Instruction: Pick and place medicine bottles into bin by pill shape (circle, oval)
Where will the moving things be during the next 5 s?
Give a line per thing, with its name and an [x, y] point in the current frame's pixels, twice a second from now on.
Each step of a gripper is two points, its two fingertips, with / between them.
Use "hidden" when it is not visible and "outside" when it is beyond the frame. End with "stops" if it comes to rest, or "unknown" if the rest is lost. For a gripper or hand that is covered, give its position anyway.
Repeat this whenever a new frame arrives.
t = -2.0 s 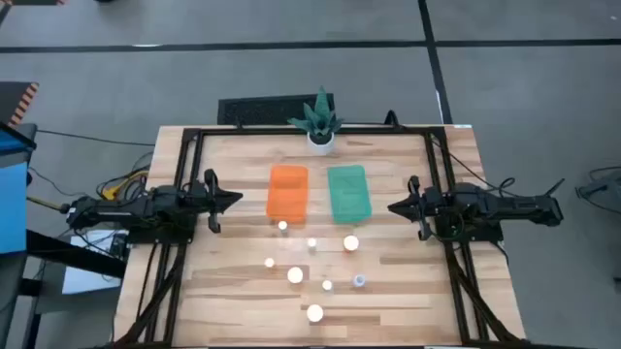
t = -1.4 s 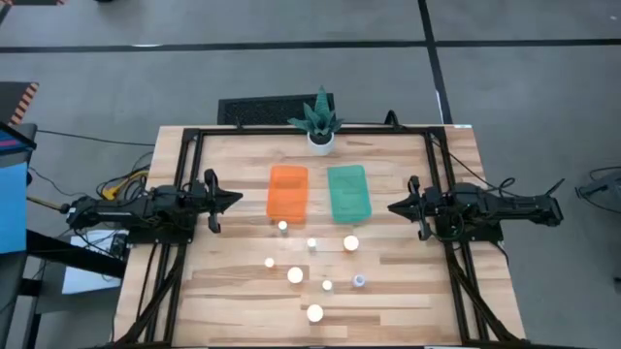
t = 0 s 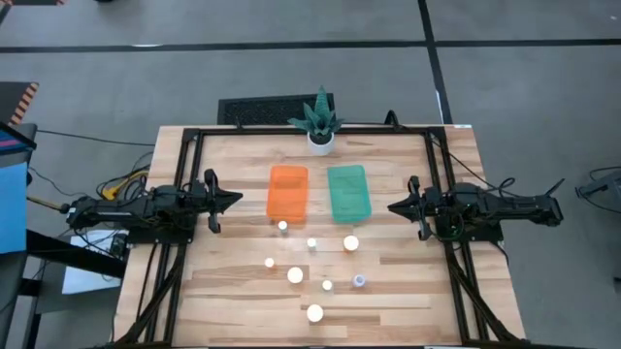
robot's left gripper: [243, 196]/[243, 196] [243, 196]/[243, 196] [241, 185]/[241, 185] [231, 171]/[231, 171] [223, 155]/[220, 160] [253, 203]/[252, 213] [267, 240]/[266, 253] [271, 250]/[272, 263] [271, 249]/[272, 262] [269, 250]/[268, 268] [274, 257]/[272, 275]
robot's right gripper: [390, 210]/[390, 207] [390, 210]/[390, 207] [391, 207]/[390, 204] [397, 189]/[396, 188] [418, 166]/[417, 163] [409, 168]/[410, 159] stops

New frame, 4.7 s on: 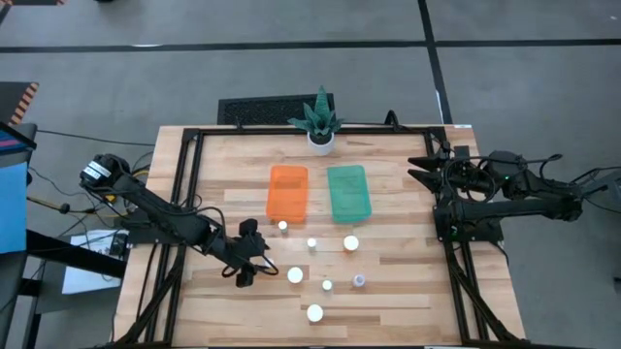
small white-capped amber bottle: [270, 264] [270, 264] [270, 264] [269, 264] [270, 260] [278, 237] [280, 193] [282, 171] [283, 176] [283, 182] [284, 183]
robot's left gripper: [270, 250]/[269, 268] [275, 256]/[275, 274] [272, 259]/[272, 272] [270, 259]/[270, 267] [273, 260]/[273, 267] [274, 240]/[276, 248] [279, 181]/[283, 188] [280, 160]/[285, 166] [285, 171]/[289, 177] [281, 176]/[285, 182] [284, 177]/[287, 183]

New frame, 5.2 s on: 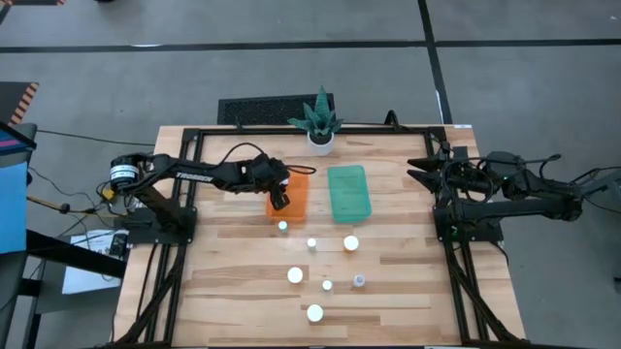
robot's left gripper: [283, 178]/[286, 184] [281, 178]/[284, 185] [280, 177]/[284, 184] [280, 175]/[285, 185] [279, 170]/[285, 182] [287, 196]/[289, 212] [275, 221]/[279, 235] [277, 219]/[281, 232] stops

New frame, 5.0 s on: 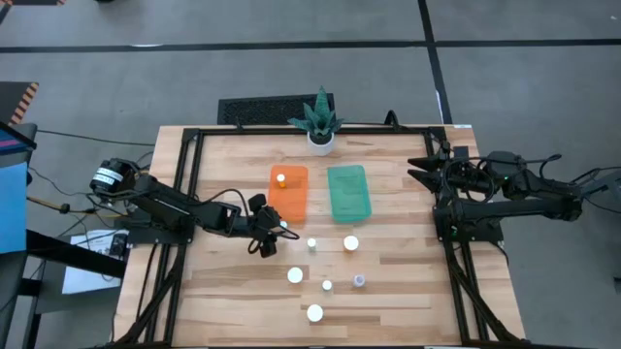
small white-capped clear bottle: [283, 228] [283, 228] [283, 228] [283, 228] [283, 228] [286, 226] [292, 197] [295, 176] stops
robot's left gripper: [282, 219]/[285, 231] [282, 219]/[284, 231] [282, 220]/[285, 233] [282, 220]/[285, 231] [283, 223]/[285, 230] [287, 221]/[289, 228] [292, 189]/[294, 196] [295, 169]/[298, 176] [298, 174]/[301, 180] stops

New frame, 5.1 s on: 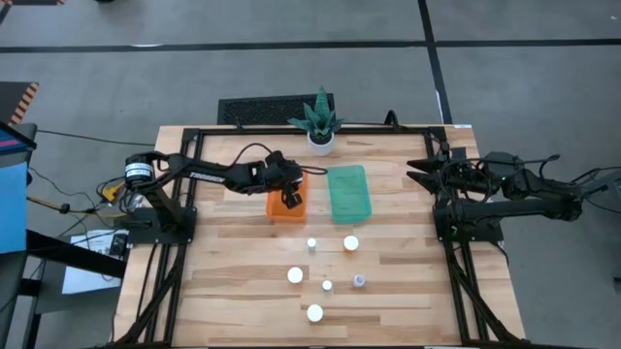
small white-capped pale bottle: [311, 245] [311, 245] [311, 245] [311, 245] [311, 245] [311, 245] [311, 245] [311, 245] [311, 245] [311, 245] [304, 231]
robot's left gripper: [297, 174]/[300, 181] [298, 176]/[300, 182] [297, 175]/[301, 181] [297, 173]/[302, 185] [299, 171]/[304, 183] [313, 215]/[312, 229] [319, 235]/[317, 249] [317, 232]/[317, 246] [314, 235]/[314, 248] [314, 238]/[314, 247] [317, 236]/[318, 244]

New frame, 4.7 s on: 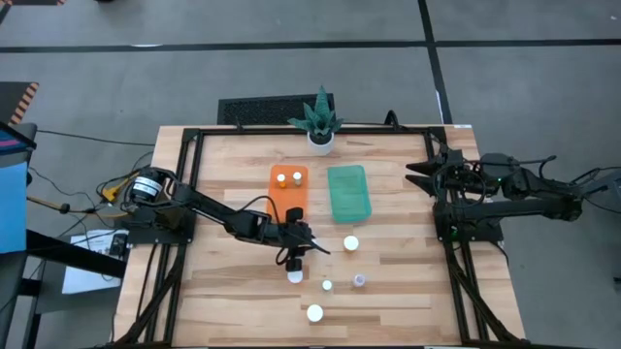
small white-capped pale bottle: [311, 245] [299, 221] [287, 197] [283, 191] [283, 193] [283, 194] [284, 193] [289, 189] [293, 191] stops
robot's left gripper: [315, 239]/[315, 247] [315, 225]/[316, 233] [284, 179]/[288, 186] [285, 183]/[289, 189] [284, 188]/[288, 194] [280, 188]/[283, 194] [286, 186]/[290, 192] [290, 182]/[294, 188] [295, 183]/[298, 189] stops

